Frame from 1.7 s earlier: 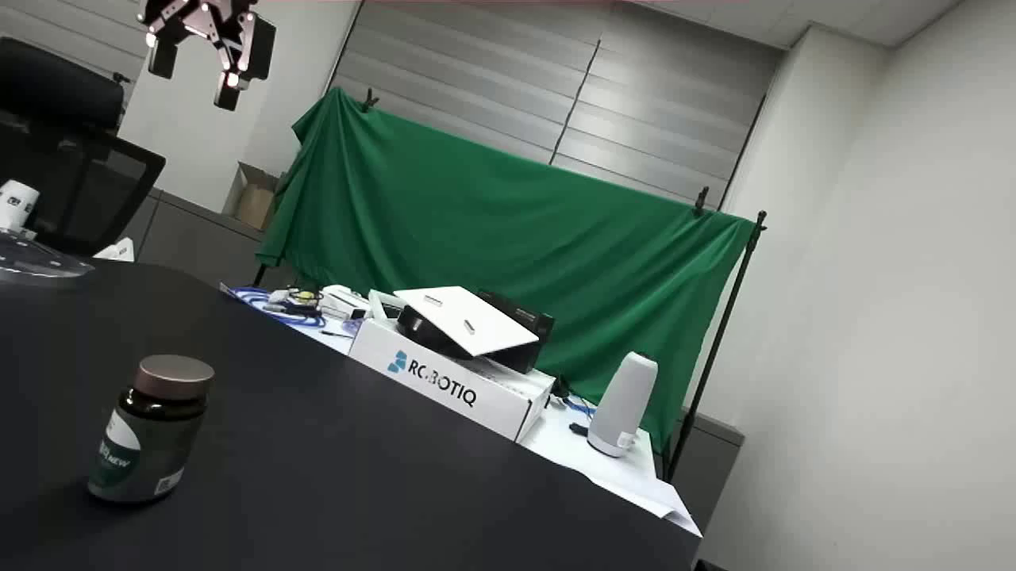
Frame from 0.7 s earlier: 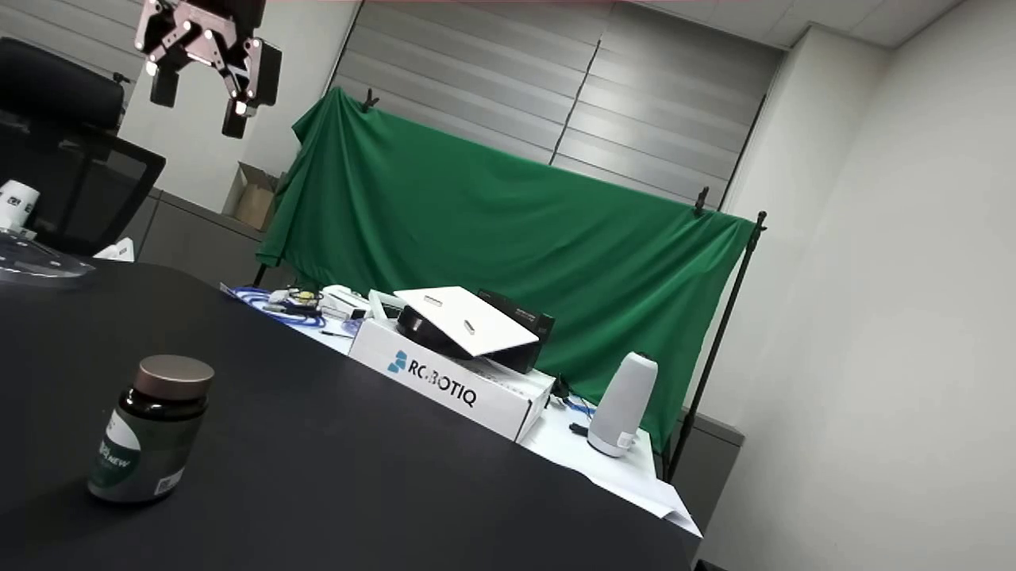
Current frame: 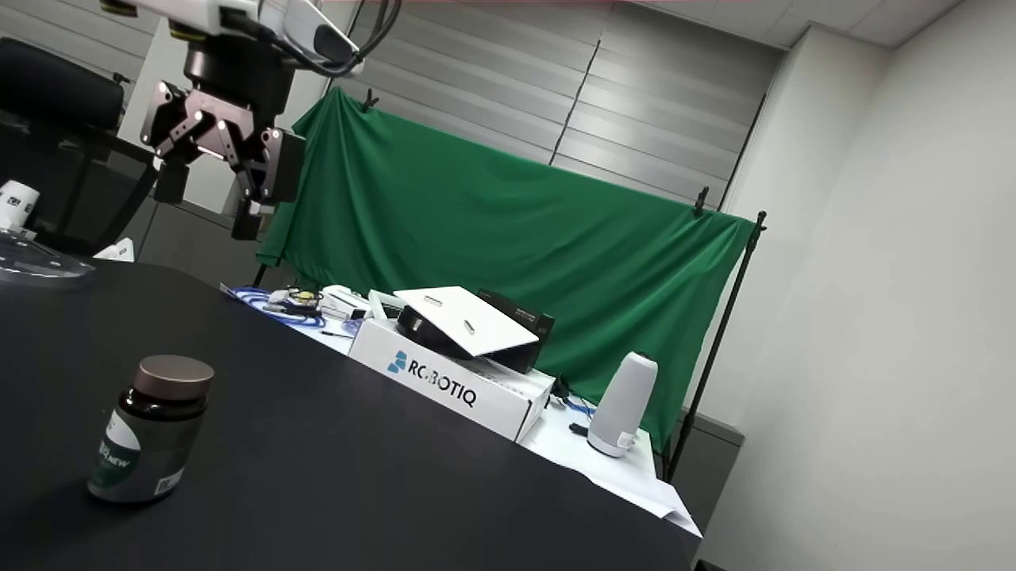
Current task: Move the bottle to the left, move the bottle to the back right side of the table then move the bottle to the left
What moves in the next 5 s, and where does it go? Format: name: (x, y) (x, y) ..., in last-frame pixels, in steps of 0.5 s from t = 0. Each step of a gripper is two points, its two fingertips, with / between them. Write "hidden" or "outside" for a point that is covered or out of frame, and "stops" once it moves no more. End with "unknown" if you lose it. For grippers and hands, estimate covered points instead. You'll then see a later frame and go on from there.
dark pill bottle with green label: (149, 431) (149, 431) (149, 431) (149, 431) (149, 431) (151, 432) (157, 429) (160, 387) (162, 345) (153, 310) (99, 306)
black two-finger gripper: (167, 201)/(243, 239) (165, 240)/(243, 279) (164, 269)/(243, 309) (163, 284)/(242, 325) (154, 320)/(231, 363) (143, 348)/(215, 390) (152, 365)/(204, 396) (148, 328)/(201, 355) (144, 291)/(197, 314) (132, 261)/(182, 281) (84, 258)/(124, 279)

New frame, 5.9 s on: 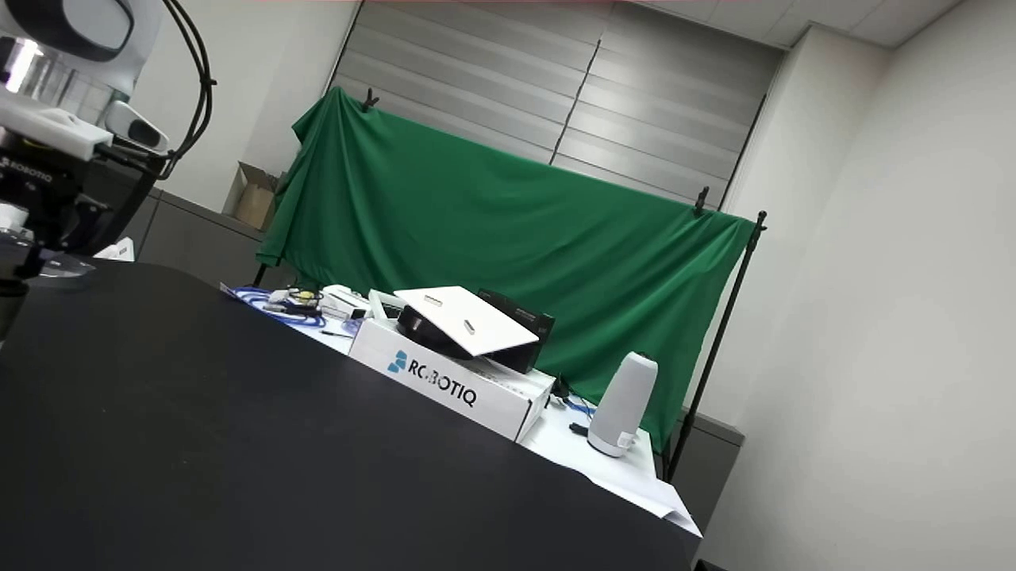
black two-finger gripper: (0, 254)/(22, 278) (0, 247)/(30, 274) (0, 213)/(56, 242) (4, 178)/(74, 208) (11, 147)/(84, 178) (18, 117)/(94, 147) (15, 137)/(91, 170) (7, 175)/(75, 209) (1, 207)/(55, 240) (0, 221)/(49, 255) (0, 229)/(44, 261)

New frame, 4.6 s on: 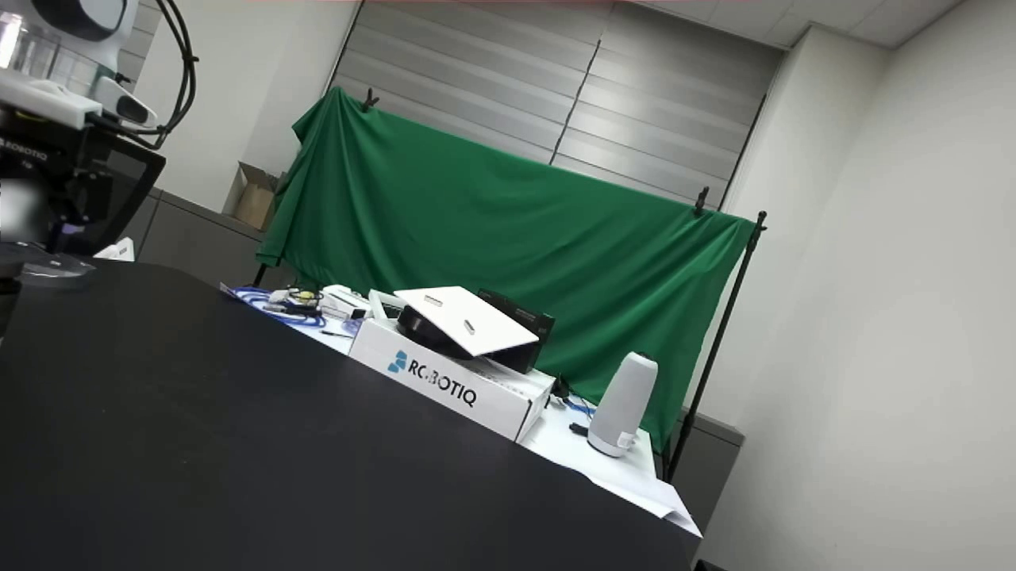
dark pill bottle with green label: (3, 298) (3, 298) (3, 298) (3, 298) (8, 290) (90, 259) (175, 249) (262, 272) (336, 303) (399, 343) (452, 377)
black two-finger gripper: (0, 224)/(48, 257) (0, 231)/(43, 262) (0, 240)/(38, 271) (0, 253)/(18, 277) (0, 246)/(32, 268) (67, 215)/(118, 233) (144, 205)/(205, 219) (233, 225)/(294, 235) (309, 256)/(369, 264) (373, 296)/(431, 304) (429, 330)/(486, 339)

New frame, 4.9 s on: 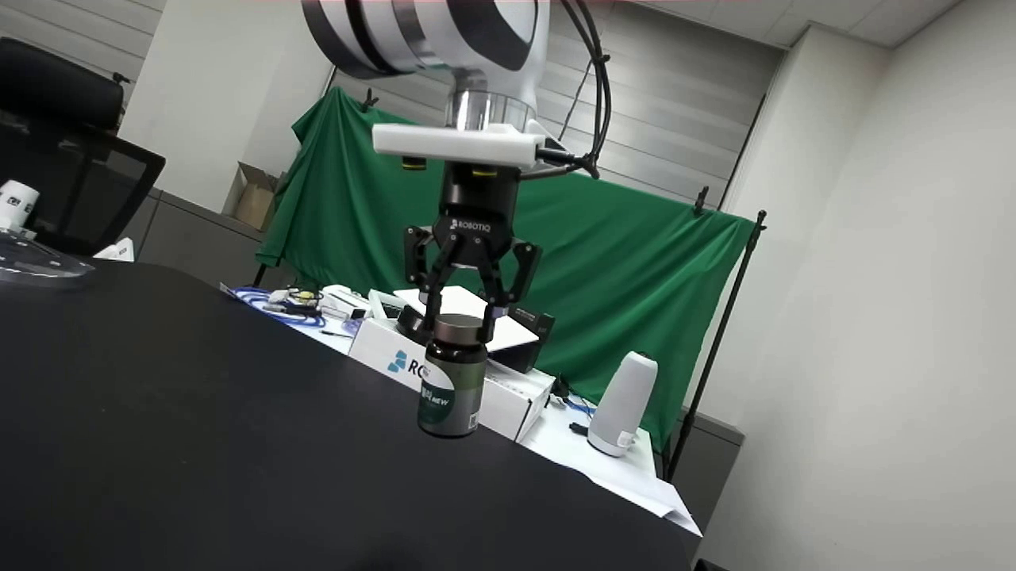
dark pill bottle with green label: (452, 377) (452, 379) (461, 383) (487, 402) (521, 430) (543, 457) (557, 480) (552, 489) stops
black two-finger gripper: (429, 330)/(486, 339) (429, 331)/(485, 340) (442, 335)/(492, 348) (471, 356)/(517, 372) (508, 387)/(551, 405) (529, 415)/(572, 435) (542, 438)/(586, 461) (538, 444)/(583, 466) (542, 416)/(606, 445) (568, 334)/(638, 356) (587, 261)/(658, 278)

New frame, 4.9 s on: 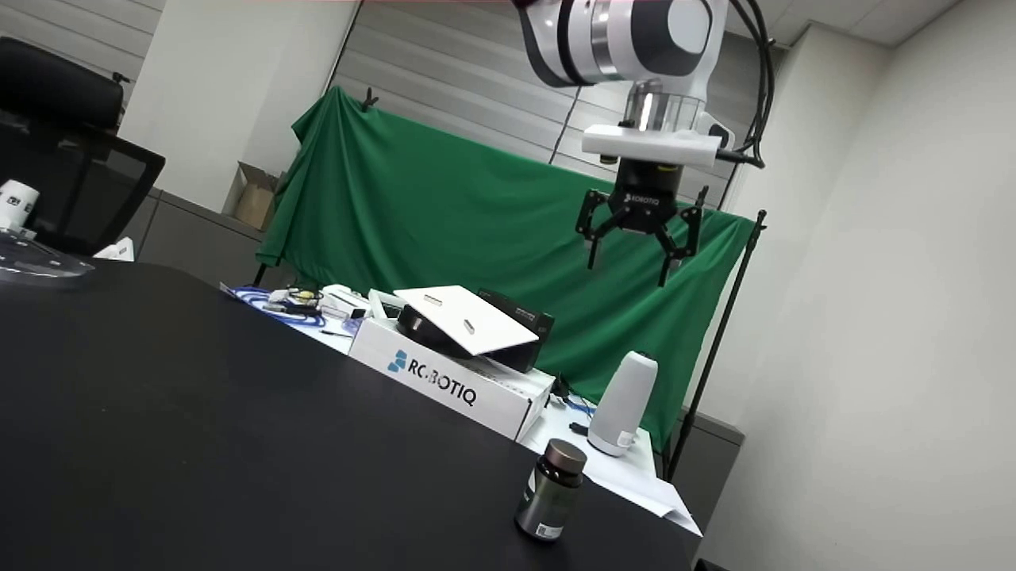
black two-finger gripper: (589, 268)/(660, 285) (581, 244)/(652, 262) (578, 266)/(649, 282) (564, 318)/(632, 342) (557, 355)/(619, 386) (554, 392)/(612, 425) (561, 408)/(611, 448) (561, 419)/(605, 460) (557, 428)/(597, 469) (552, 437)/(589, 476) (550, 438)/(580, 466)

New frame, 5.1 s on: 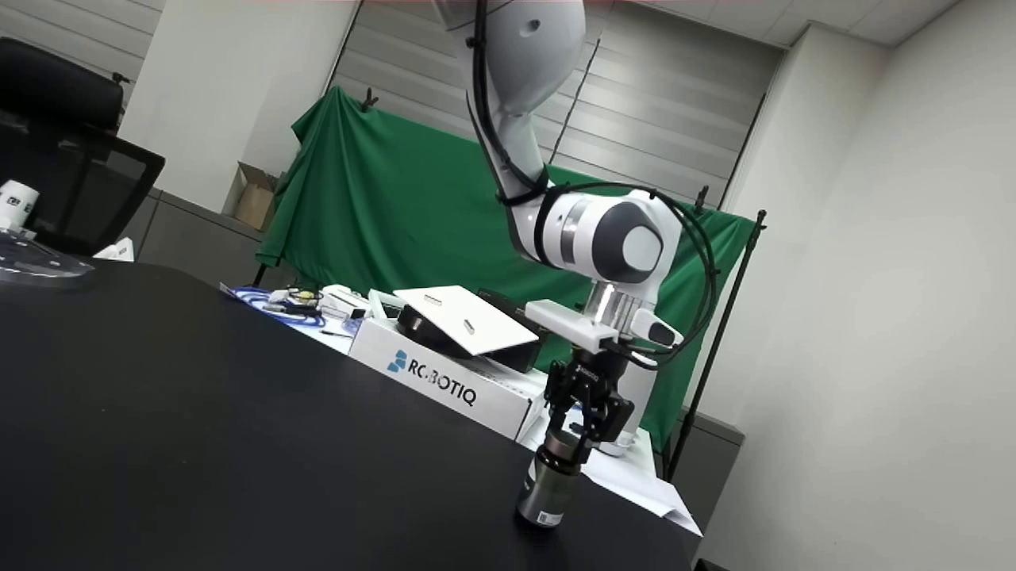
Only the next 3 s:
dark pill bottle with green label: (549, 481) (557, 394) (516, 325) (435, 304) (371, 316) (357, 347) (350, 363)
black two-finger gripper: (549, 438)/(578, 462) (554, 353)/(581, 372) (508, 292)/(535, 306) (426, 272)/(455, 285) (365, 282)/(392, 297) (351, 313)/(381, 327) (346, 317)/(386, 334)

